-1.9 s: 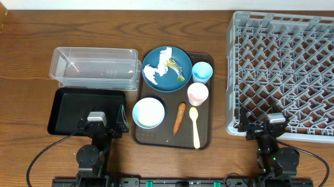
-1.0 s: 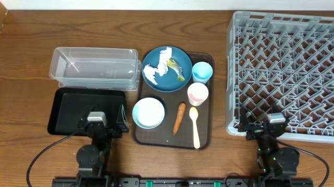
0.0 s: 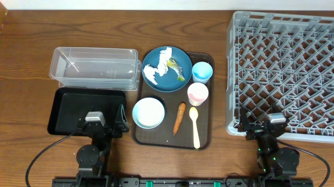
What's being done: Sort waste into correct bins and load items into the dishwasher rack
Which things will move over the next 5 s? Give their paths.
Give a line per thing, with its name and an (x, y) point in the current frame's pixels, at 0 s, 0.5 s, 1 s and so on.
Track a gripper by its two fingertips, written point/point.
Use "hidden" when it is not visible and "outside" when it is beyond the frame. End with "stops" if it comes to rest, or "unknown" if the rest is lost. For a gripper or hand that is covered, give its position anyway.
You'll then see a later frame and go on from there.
robot's left gripper: (95, 107)/(121, 106) (99, 105)/(125, 102) (104, 108)/(130, 103) (101, 106)/(128, 101) (126, 68)/(152, 68) (151, 61)/(172, 65) (158, 69)/(173, 72) (163, 71)/(167, 71) (165, 72)/(165, 72) (151, 57)/(152, 57) (94, 48)/(95, 48)
robot's right gripper: (242, 108)/(271, 105) (246, 104)/(276, 101) (247, 98)/(277, 97) (243, 101)/(271, 101) stops

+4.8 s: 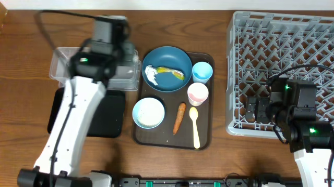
yellow snack wrapper: (171, 72) (171, 72) (171, 72) (171, 72) (171, 72) (172, 72) (173, 70) (173, 65) (162, 52) (132, 45) (108, 54)
robot's left gripper: (116, 48)/(116, 48) (87, 53)/(100, 50) (132, 51)/(147, 57) (159, 68)/(172, 79) (162, 68)/(175, 79) (164, 71)/(173, 78) (167, 69)/(172, 74) (169, 71)/(170, 71) (160, 54)/(161, 55) (115, 52)/(116, 52) (95, 60)/(111, 58)

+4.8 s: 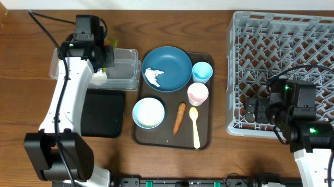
small crumpled white napkin: (153, 76) (153, 76) (153, 76) hidden hidden hidden hidden hidden hidden hidden (110, 69)
yellow snack wrapper: (108, 54) hidden hidden hidden hidden (121, 72) stops
robot's left gripper: (98, 59)/(106, 59) (117, 57)/(134, 57) (143, 67)/(159, 70) (149, 76)/(161, 79) (155, 77)/(156, 77) (124, 55)/(125, 55) (94, 59)/(100, 57) (102, 59)/(114, 56) (155, 73)/(167, 75) (185, 95)/(195, 99) (190, 98)/(191, 98)

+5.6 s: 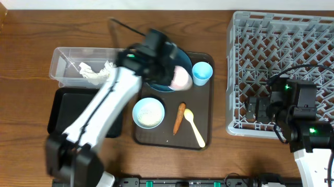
pink cup: (179, 78) (183, 69) (188, 62) (198, 69) (208, 77) (209, 78) (209, 79) (208, 78) (218, 79) (258, 85) (320, 93)
robot's left gripper: (168, 75)/(168, 75) (172, 57)/(173, 57) (180, 61)/(180, 61) (196, 72)/(196, 72) (200, 74)/(200, 74) (202, 75)/(202, 76) (202, 76)/(202, 76) (187, 83)/(197, 83) (138, 73)/(152, 72) (116, 78)/(131, 75) (115, 78)/(131, 75)
robot's right gripper: (246, 100)/(274, 100) (228, 83)/(250, 79) (215, 93)/(220, 71) (216, 95)/(219, 69) (214, 94)/(215, 70) (212, 93)/(213, 72) (212, 90)/(213, 73) (210, 86)/(213, 72) (215, 80)/(223, 75) (260, 75)/(277, 75) (330, 84)/outside

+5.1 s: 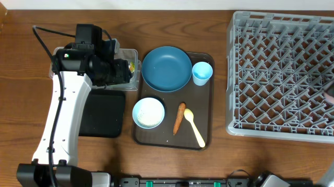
pink cup: (332, 95) (333, 102) (333, 108) (332, 110) stops
light blue cup: (202, 73) (202, 73) (202, 73) (202, 73) (202, 73) (202, 73) (202, 73) (203, 75) (204, 76) (200, 77) (196, 78)
robot's left gripper: (115, 78)/(131, 76) (115, 78)/(131, 76) (115, 78)/(131, 76) (115, 78)/(131, 75) (128, 66)/(146, 66) (171, 63)/(187, 68) (186, 67)/(201, 73) (190, 71)/(200, 76) (196, 77)/(202, 79) (197, 81)/(199, 82) (190, 80)/(191, 80)
robot's right gripper: outside outside outside (332, 92)/outside (312, 73)/outside (279, 74)/(304, 86) stops

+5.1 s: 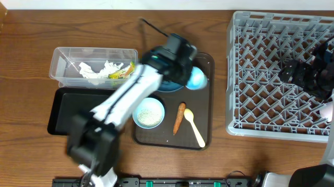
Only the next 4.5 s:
light blue cup: (195, 78) (185, 58) (191, 60) (195, 64) (197, 65) (197, 66) (209, 68) (262, 67) (289, 78) (304, 94)
robot's left gripper: (184, 73)/(185, 73) (175, 56)/(176, 56) (182, 60)/(182, 60) (187, 63)/(187, 63) (189, 64)/(189, 64) (189, 63)/(189, 63) (163, 73)/(175, 72) (133, 77)/(148, 78) (127, 76)/(142, 78) (127, 76)/(142, 78)
robot's right gripper: (279, 75)/(305, 87) (260, 68)/(281, 70) (216, 77)/(223, 56) (202, 80)/(206, 54) (198, 77)/(200, 59) (197, 76)/(199, 61) (207, 76)/(217, 67) (259, 71)/(276, 71) (308, 83)/(326, 90) (305, 97)/(321, 105)

